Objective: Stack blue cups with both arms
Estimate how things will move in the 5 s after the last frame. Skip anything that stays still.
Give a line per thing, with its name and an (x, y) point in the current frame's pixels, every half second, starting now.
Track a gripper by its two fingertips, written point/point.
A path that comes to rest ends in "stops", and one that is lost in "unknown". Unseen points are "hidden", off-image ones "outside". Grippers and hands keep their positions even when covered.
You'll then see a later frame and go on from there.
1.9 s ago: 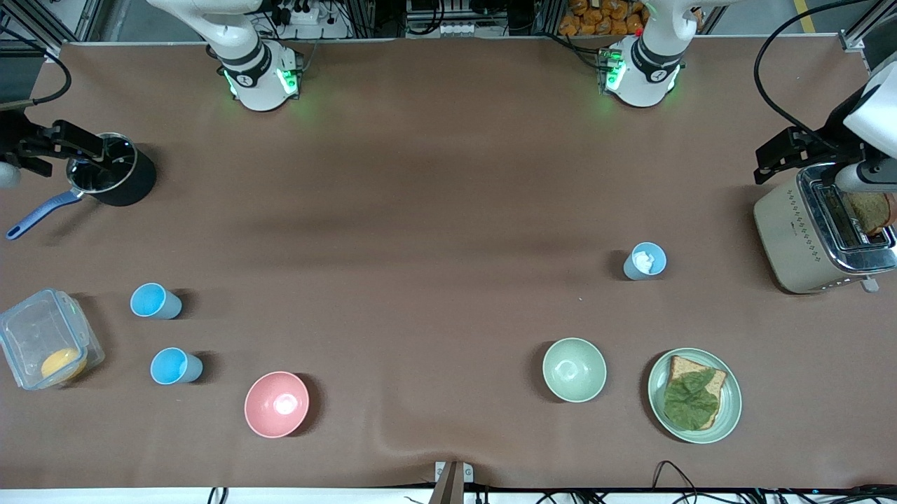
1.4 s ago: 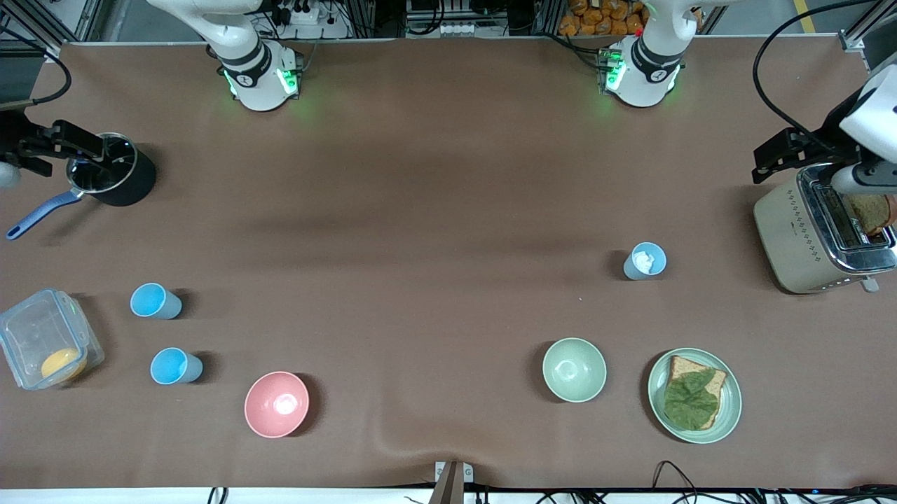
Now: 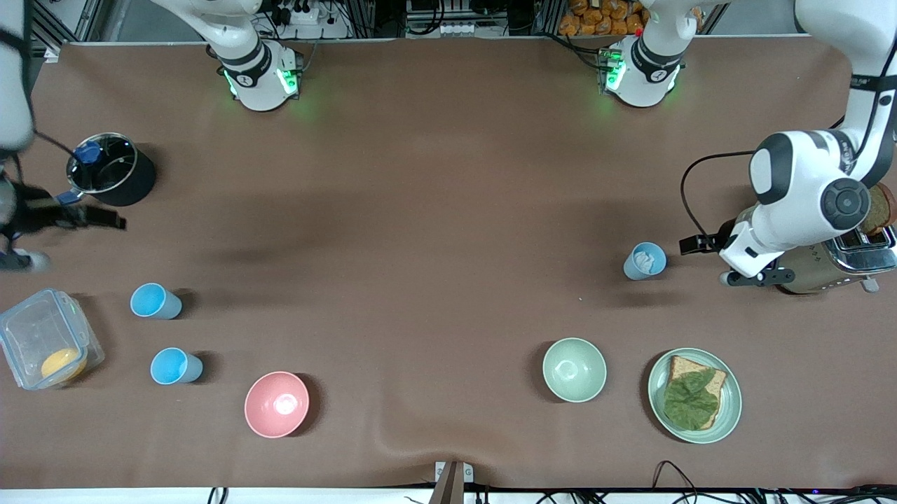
bright blue cup: (156, 301) (156, 301) (156, 301) (156, 301) (157, 298) (160, 288) (163, 279) (195, 265) (233, 255) (260, 251) (315, 236)
pale blue cup with white contents: (645, 262) (645, 262) (645, 262) (629, 264) (599, 258) (545, 237) (492, 215) hidden hidden hidden (457, 217)
robot's left gripper: (683, 251)/(722, 249) (665, 263)/(699, 262) (652, 265)/(671, 265) (650, 269)/(651, 269) (616, 259)/(617, 259) (543, 234)/(545, 233) (497, 213)/(499, 213) (469, 202)/(470, 202) (462, 211)/(463, 211) (456, 222)/(470, 223) (477, 236)/(525, 236)
robot's right gripper: (77, 224)/(123, 224) (107, 276)/(145, 274) (105, 294)/(143, 290) (106, 304)/(144, 298) (122, 306)/(153, 301) (141, 302)/(144, 302) (143, 288)/(145, 288) (183, 267)/(184, 266) (217, 259)/(218, 258) (242, 254)/(243, 254) (306, 238)/(308, 238)

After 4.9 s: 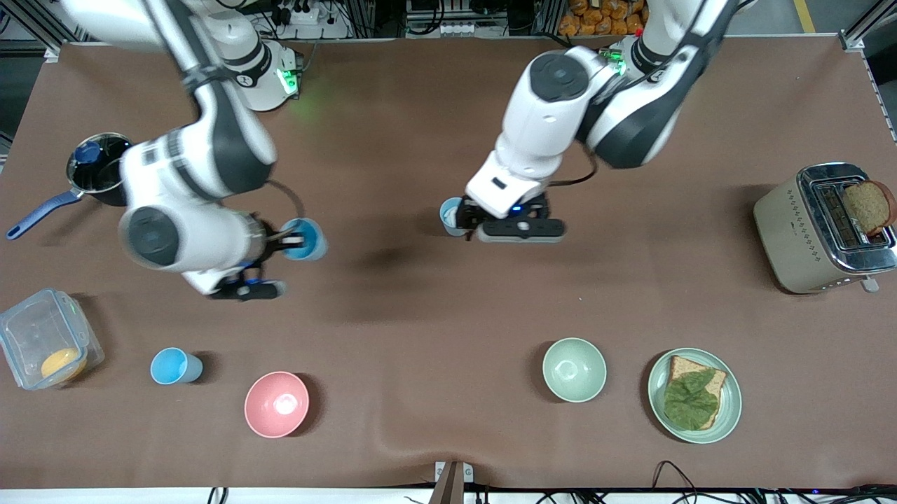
bright blue cup: (303, 239) (394, 212) (430, 201) (451, 202) (456, 209) stops
robot's left gripper: (469, 236)/(514, 237) (531, 240)/(584, 244) (571, 233)/(624, 240) (583, 221)/(638, 226) (588, 214)/(642, 219) (591, 208)/(646, 213) (588, 204)/(644, 210) (584, 203)/(640, 208) (589, 205)/(645, 210) (592, 207)/(648, 211) (601, 211)/(657, 214)
robot's right gripper: (292, 241)/(293, 241) (378, 212)/(379, 212) (417, 196)/(418, 196) (435, 202)/(437, 202) (439, 205)/(441, 205) (441, 204)/(442, 204) (442, 203)/(448, 205) (399, 212)/(434, 220) (296, 234)/(338, 237) (191, 241)/(232, 238) (146, 213)/(190, 208)

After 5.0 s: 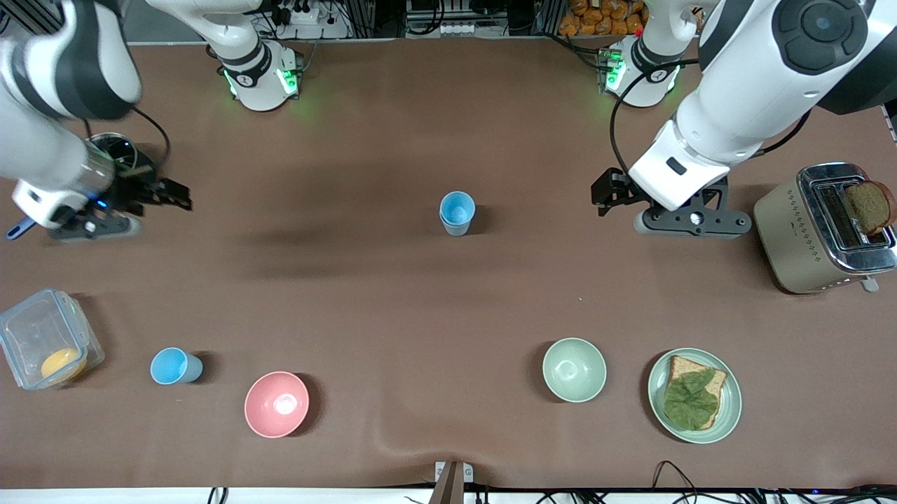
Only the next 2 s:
robot's left gripper: (602, 211)/(657, 214) (640, 218)/(697, 220) (685, 219)/(744, 221) (712, 220)/(771, 219) (745, 217)/(807, 218)
robot's right gripper: (146, 213)/(190, 207) (75, 165)/(130, 161) (67, 160)/(123, 156) stops

